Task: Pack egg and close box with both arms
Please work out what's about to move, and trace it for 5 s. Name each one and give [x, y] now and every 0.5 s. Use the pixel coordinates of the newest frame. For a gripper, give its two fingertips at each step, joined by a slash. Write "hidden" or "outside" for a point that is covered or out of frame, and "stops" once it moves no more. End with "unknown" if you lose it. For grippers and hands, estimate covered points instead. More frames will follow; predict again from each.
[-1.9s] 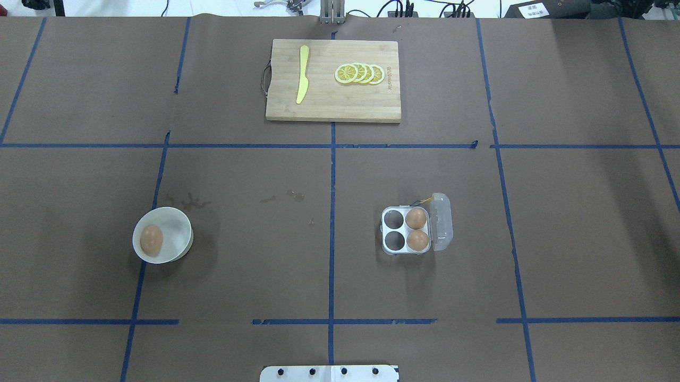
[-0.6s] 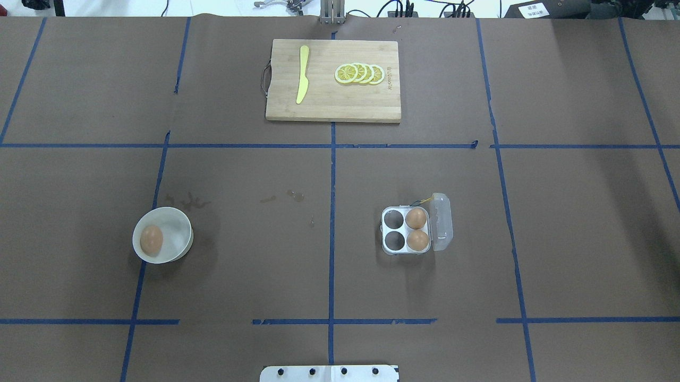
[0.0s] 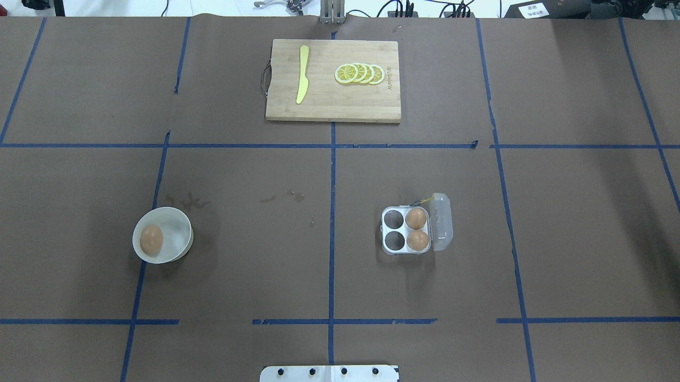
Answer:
robot's left gripper: outside outside/[3, 122] [67, 152]/[109, 163] [129, 201]/[174, 207] [125, 216]/[166, 219] [128, 221]/[165, 224] [140, 227]/[172, 230] [142, 230]/[173, 233] [142, 232]/[172, 235] [142, 233]/[171, 236] [144, 238]/[171, 240]
robot's right gripper: outside outside outside [678, 145]/outside [676, 150]/outside stops

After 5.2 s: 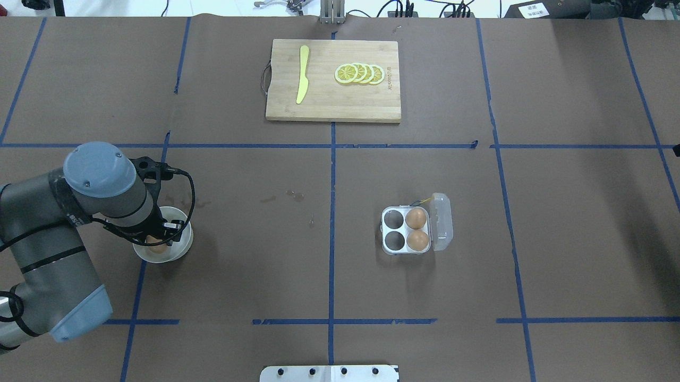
brown egg: [157, 244] [159, 243] [169, 231] [225, 214] [298, 213] [342, 222] [386, 232] [390, 234] [393, 236] stops
robot's left gripper: [144, 239]/[171, 242] [148, 239]/[170, 242] [160, 228]/[183, 231] [212, 209]/[235, 212] [297, 208]/[318, 209] [363, 222]/[384, 224] [377, 228]/[398, 229] [381, 228]/[403, 230] [385, 228]/[407, 229] stops

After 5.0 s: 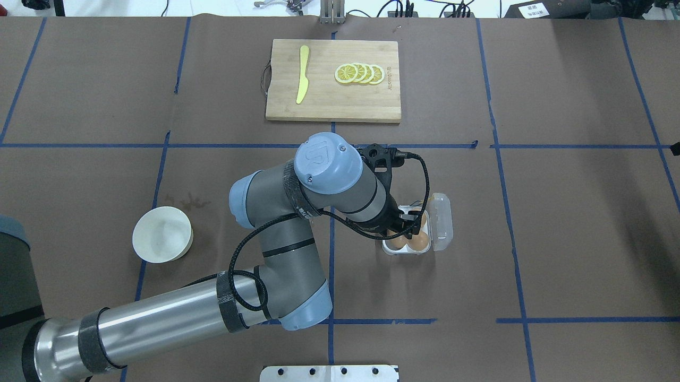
robot's left gripper: [387, 233]/[408, 234] [388, 232]/[409, 234] [382, 232]/[415, 235] [376, 225]/[414, 228] [312, 189]/[346, 193] [214, 147]/[245, 157] [175, 135]/[206, 147] [157, 135]/[188, 147] [101, 120]/[132, 135] [22, 112]/[55, 130] outside
robot's right gripper: [672, 153]/outside [672, 153]/outside [672, 153]/outside [671, 153]/outside [637, 155]/[671, 154] [576, 166]/[612, 169] [494, 200]/[499, 201] [377, 222]/[377, 222] [339, 220]/[339, 220] [354, 212]/[365, 216] [420, 183]/[460, 194]

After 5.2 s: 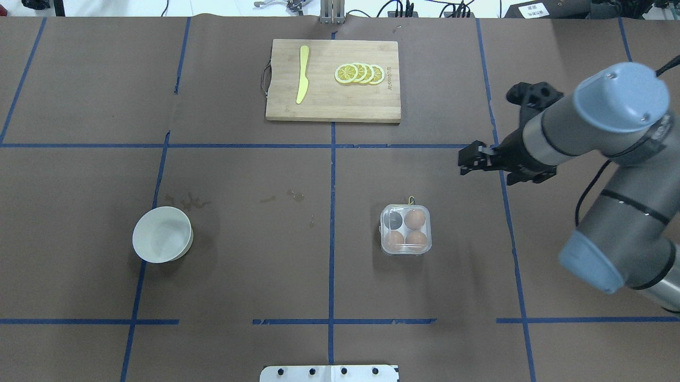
robot's right gripper: [460, 172]/[502, 182] [619, 146]/[663, 149] outside outside outside outside outside outside outside outside outside

